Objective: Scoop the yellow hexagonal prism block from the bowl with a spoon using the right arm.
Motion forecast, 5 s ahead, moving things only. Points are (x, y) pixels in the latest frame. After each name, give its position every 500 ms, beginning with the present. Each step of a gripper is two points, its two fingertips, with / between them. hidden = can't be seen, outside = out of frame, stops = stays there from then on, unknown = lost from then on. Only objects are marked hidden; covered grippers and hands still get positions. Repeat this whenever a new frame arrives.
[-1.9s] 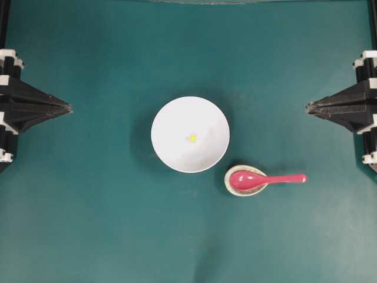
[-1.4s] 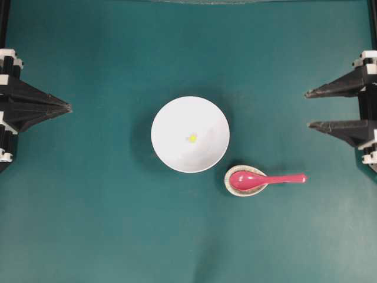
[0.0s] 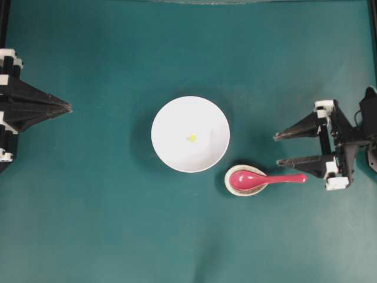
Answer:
robot's right gripper: (287, 168)/(281, 131) (278, 189)/(272, 153) (278, 193)/(273, 158) (279, 195)/(275, 160) (280, 196)/(276, 162) (280, 196)/(276, 163) (280, 193)/(276, 165) (279, 194)/(276, 165) (279, 193)/(275, 164) (279, 193)/(275, 164) (278, 188)/(276, 167)

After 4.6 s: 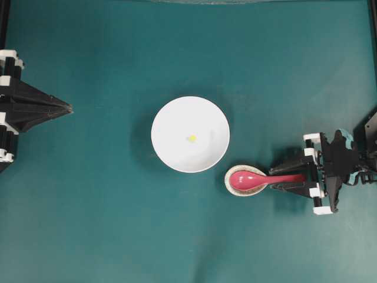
red soup spoon: (263, 180) (263, 179) (261, 172) (257, 162) (246, 150) (236, 137) (228, 134) (221, 132) (215, 132) (216, 133) (218, 134)
robot's left gripper: (67, 106)/(66, 112) (67, 106)/(67, 112) (67, 106)/(67, 112) (68, 106)/(67, 113) (68, 108)/(67, 114) (62, 99)/(61, 105) (65, 100)/(65, 106) stops
robot's right gripper: (279, 192)/(275, 164) (278, 188)/(276, 167) (277, 186)/(275, 165) (276, 171)/(275, 150) (267, 163)/(267, 141) (252, 145)/(254, 124) (244, 143)/(246, 122) (229, 142)/(233, 122) (226, 142)/(230, 123) (231, 142)/(236, 123) (231, 139)/(236, 121)

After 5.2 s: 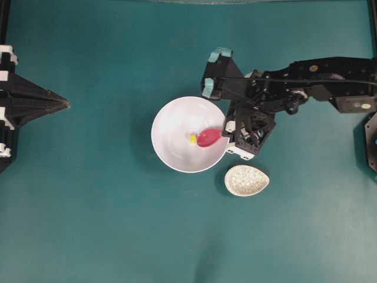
red soup spoon: (219, 134) (213, 133) (208, 130) (202, 132) (191, 126) (199, 125) (213, 125) (226, 126) (230, 132) (225, 134) (219, 134)
yellow hexagonal block: (193, 139) (186, 138) (181, 138) (174, 141) (167, 143) (182, 142) (188, 139) (194, 136) stops
robot's right gripper: (228, 141)/(233, 122) (223, 140)/(228, 121) (214, 138)/(219, 119) (205, 138)/(210, 120) (192, 131)/(197, 112) (191, 126)/(196, 107) (211, 123)/(215, 102) (233, 132)/(238, 111) (234, 136)/(240, 116) (228, 137)/(234, 119) (222, 138)/(228, 120)

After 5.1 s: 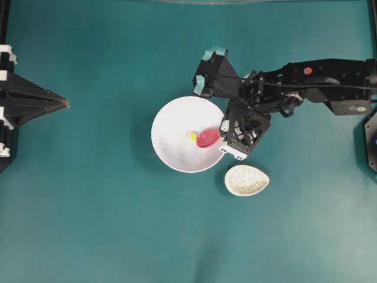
red soup spoon: (219, 134) (207, 132) (198, 128) (198, 125) (215, 122) (234, 129) (246, 146) (259, 163) (262, 168) stops
yellow hexagonal block: (194, 136) (181, 134) (167, 133) hidden (193, 135) stops
robot's right gripper: (221, 138)/(227, 120) (210, 136)/(216, 118) (199, 131)/(205, 116) (199, 131)/(204, 116) (219, 121)/(224, 104) (251, 132)/(255, 114) (267, 157)/(269, 141) (271, 168)/(273, 152) (269, 175)/(271, 159) (268, 183)/(272, 151) (274, 180)/(276, 145)

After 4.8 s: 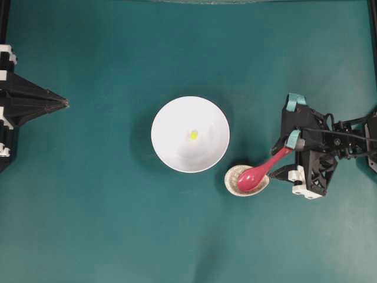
red soup spoon: (263, 169) (260, 168) (262, 174) (263, 180) stops
robot's right gripper: (272, 181)/(274, 147) (274, 174)/(273, 137) (279, 160)/(279, 122) (262, 175)/(257, 134) (270, 190)/(259, 151) (269, 182)/(262, 148) (272, 183)/(267, 150) (278, 191)/(275, 157) (279, 192)/(276, 159) (280, 196)/(276, 162) (280, 195)/(276, 163)

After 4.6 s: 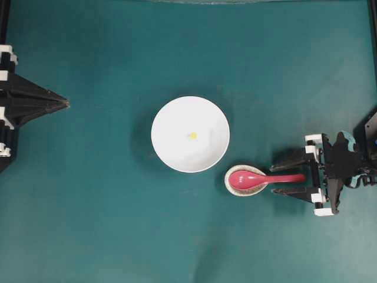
red soup spoon: (263, 180) (263, 180) (263, 180) (262, 181) (263, 177) (260, 164) (252, 151) (243, 143) (236, 138) (228, 134) (225, 134)
robot's right gripper: (280, 196)/(276, 162) (280, 195)/(276, 164) (280, 193)/(276, 165) (279, 190)/(277, 169) (282, 189)/(279, 168) (278, 170)/(277, 148) (270, 162)/(269, 139) (262, 144)/(262, 122) (252, 133)/(253, 112) (234, 138)/(234, 116) (231, 140)/(231, 120)

